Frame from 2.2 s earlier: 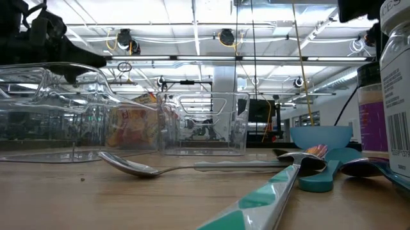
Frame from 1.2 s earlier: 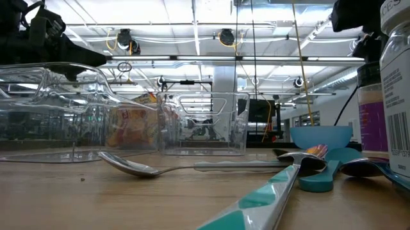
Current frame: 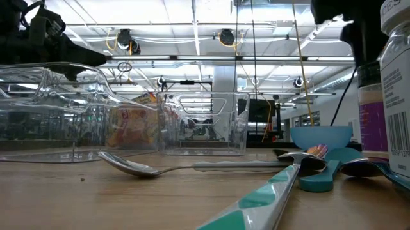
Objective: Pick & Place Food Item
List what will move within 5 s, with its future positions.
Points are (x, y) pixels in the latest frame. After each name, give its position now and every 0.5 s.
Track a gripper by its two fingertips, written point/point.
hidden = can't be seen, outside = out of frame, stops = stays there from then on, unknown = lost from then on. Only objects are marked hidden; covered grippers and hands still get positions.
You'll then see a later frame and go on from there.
orange spice bottle with black cap: hidden hidden hidden hidden (217, 64) (204, 87) (199, 119) (194, 129) stops
robot's right gripper: (368, 56)/(361, 66) (400, 81)/(389, 89) (397, 91)/(389, 96) (344, 58)/(343, 65) (237, 42)/(239, 51) (208, 77)/(210, 79) (206, 110)/(208, 111) (195, 108)/(197, 108) (214, 69)/(215, 70) (300, 20)/(302, 36) outside

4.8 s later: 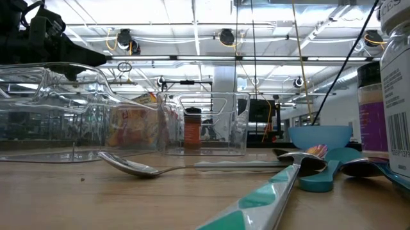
small clear spice jar: hidden hidden hidden hidden hidden hidden hidden hidden hidden (312, 90) (248, 87)
robot's right gripper: (398, 24)/(393, 44) outside outside outside outside outside outside outside (396, 75)/(394, 86) (303, 72)/(306, 81) (246, 72)/(248, 79)

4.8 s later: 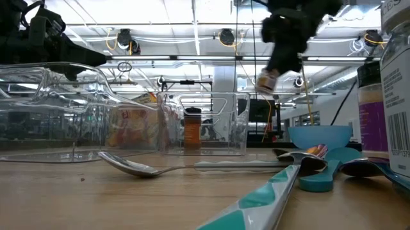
small clear spice jar: (268, 80) (219, 98) (215, 121) (213, 128) (213, 134) (212, 137) (211, 137) (210, 137) (208, 137) stops
clear plastic bin: (203, 123) (203, 123) (203, 123) (203, 123) (212, 124) (217, 124) (217, 124) (212, 124) (201, 123) (198, 124) (196, 124)
robot's right gripper: (268, 69)/(271, 77) (223, 87)/(225, 92) (218, 111)/(219, 114) (218, 119)/(220, 122) (221, 128)/(223, 129) (217, 125)/(219, 127) (256, 88)/(254, 89) (264, 120)/(262, 119) (245, 113)/(244, 113) (243, 101)/(243, 102) outside

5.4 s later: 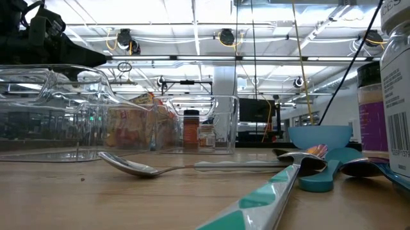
brown food package: hidden hidden hidden hidden hidden (370, 31) (287, 63) (221, 94) (223, 112) (220, 121) (218, 126)
robot's right gripper: outside outside outside outside outside outside (241, 39)/(241, 39) (222, 84)/(222, 84) (226, 96)/(226, 96) (222, 106)/(222, 106) (236, 67)/(238, 69)

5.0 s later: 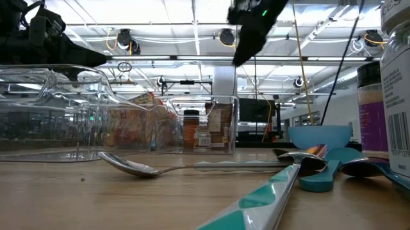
spice bottle with purple label: (378, 110) (378, 110) (378, 110) (378, 110) (378, 110) (378, 110) (373, 96) (347, 74) (299, 74) (252, 74) (242, 70)
robot's left gripper: (106, 60)/(105, 58) (106, 60)/(105, 58) (106, 60)/(105, 58) (106, 60)/(105, 58) (106, 60)/(105, 58) (106, 60)/(105, 58) (106, 60)/(105, 58) (106, 60)/(105, 58) (106, 42)/(105, 38) (106, 40)/(104, 36) (104, 18)/(103, 13)
robot's right gripper: (236, 67)/(238, 69) (301, 35)/(295, 46) (385, 79)/(370, 91) outside outside/(389, 141) outside/(383, 150) (399, 140)/(361, 143) (325, 40)/(316, 52) (258, 44)/(258, 52) (237, 91)/(239, 96) (236, 87)/(237, 92)

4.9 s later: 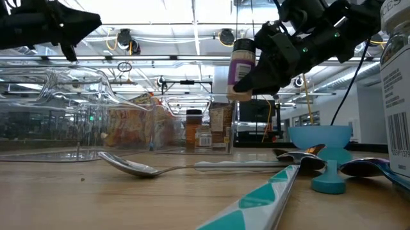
spice bottle with purple label: (242, 70) (242, 70) (242, 70) (242, 70) (239, 62) (226, 36) (213, 63) (200, 89) (191, 106) (189, 108) (187, 110)
robot's left gripper: (102, 21)/(101, 16) (154, 25)/(156, 9) (227, 39)/(237, 24) (244, 61)/(253, 45) (246, 57)/(251, 49) (217, 23)/(223, 15) (185, 66)/(192, 61) (188, 92)/(197, 89) (189, 91)/(198, 88) (190, 81)/(199, 78) (186, 93)/(196, 90)
robot's right gripper: (236, 87)/(237, 92) (236, 87)/(237, 92) (237, 87)/(238, 92) (237, 88)/(238, 93) (237, 88)/(238, 93) (244, 61)/(245, 74) (249, 47)/(250, 64) stops

